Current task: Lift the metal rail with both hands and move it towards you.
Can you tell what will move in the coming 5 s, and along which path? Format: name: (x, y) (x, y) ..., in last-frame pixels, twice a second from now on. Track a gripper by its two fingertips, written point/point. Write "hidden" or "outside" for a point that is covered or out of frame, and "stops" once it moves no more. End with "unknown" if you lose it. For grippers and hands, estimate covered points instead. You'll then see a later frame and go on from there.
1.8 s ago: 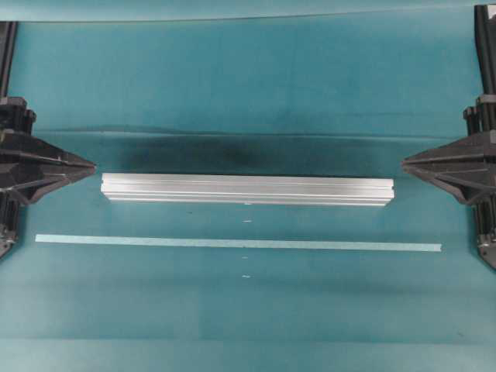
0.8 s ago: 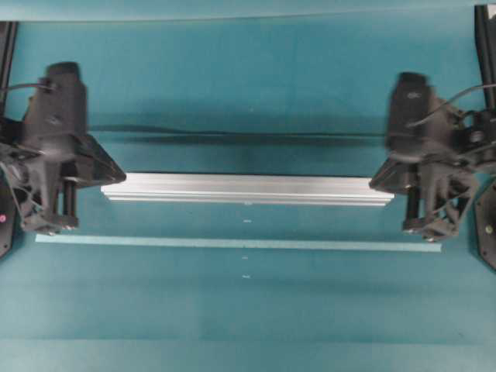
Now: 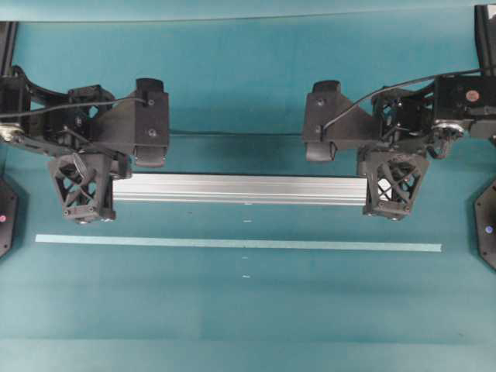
silver metal rail: (247, 189) (247, 189) (247, 189) (247, 189) (247, 189) (247, 189) (247, 189) (247, 190) (247, 185) (248, 174) (254, 164)
robot's left gripper: (146, 175)/(146, 175) (149, 156)/(147, 185) (148, 150)/(143, 207) (159, 151)/(157, 203) (168, 162)/(166, 211) (170, 167)/(168, 215) (172, 177)/(171, 206) (172, 186)/(171, 203) (170, 183)/(169, 200) (164, 171)/(164, 190) (157, 154)/(157, 177)
robot's right gripper: (358, 180)/(358, 180) (357, 196)/(356, 161) (351, 205)/(350, 153) (345, 208)/(345, 159) (341, 216)/(342, 169) (340, 221)/(340, 176) (344, 215)/(344, 184) (344, 210)/(345, 192) (346, 208)/(347, 189) (361, 188)/(362, 167) (388, 185)/(390, 161)

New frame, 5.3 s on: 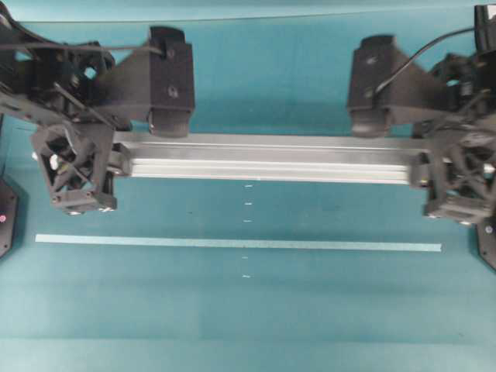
silver metal rail: (260, 158) (269, 162) (267, 170) (257, 196) (251, 209) (250, 215) (249, 219) (248, 224) stops
robot's left gripper: (153, 149)/(153, 174) (161, 153)/(161, 180) (160, 158)/(161, 184) (162, 189)/(163, 210) (168, 201)/(168, 220) (167, 210)/(168, 228) (167, 215)/(169, 232) (169, 218)/(170, 235) (168, 220)/(169, 237) (171, 221)/(172, 238) (173, 222)/(174, 239)
robot's right gripper: (403, 187)/(406, 160) (416, 192)/(418, 163) (415, 198)/(417, 170) (382, 218)/(385, 194) (362, 228)/(365, 207) (346, 233)/(349, 214) (344, 237)/(347, 218) (343, 238)/(345, 220) (341, 241)/(344, 222) stops

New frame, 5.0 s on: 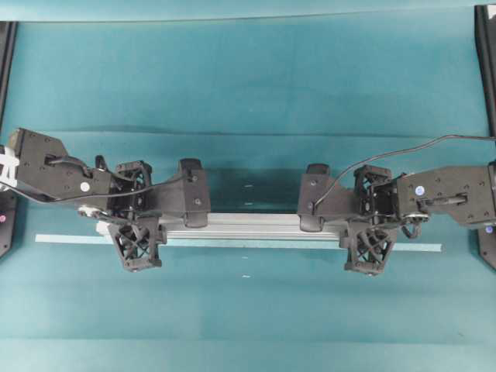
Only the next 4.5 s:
robot's left gripper: (173, 222)/(174, 239) (175, 223)/(176, 240) (167, 222)/(167, 239) (162, 203)/(159, 251) (170, 193)/(166, 244) (173, 172)/(165, 230) (167, 157)/(158, 223) (137, 143)/(127, 213) (103, 129)/(93, 202) unknown
robot's right gripper: (340, 243)/(342, 224) (336, 257)/(345, 213) (331, 259)/(341, 215) (326, 258)/(339, 215) (318, 245)/(331, 201) (327, 214)/(338, 162) (371, 203)/(376, 146) (407, 195)/(409, 135) (425, 193)/(424, 133) unknown

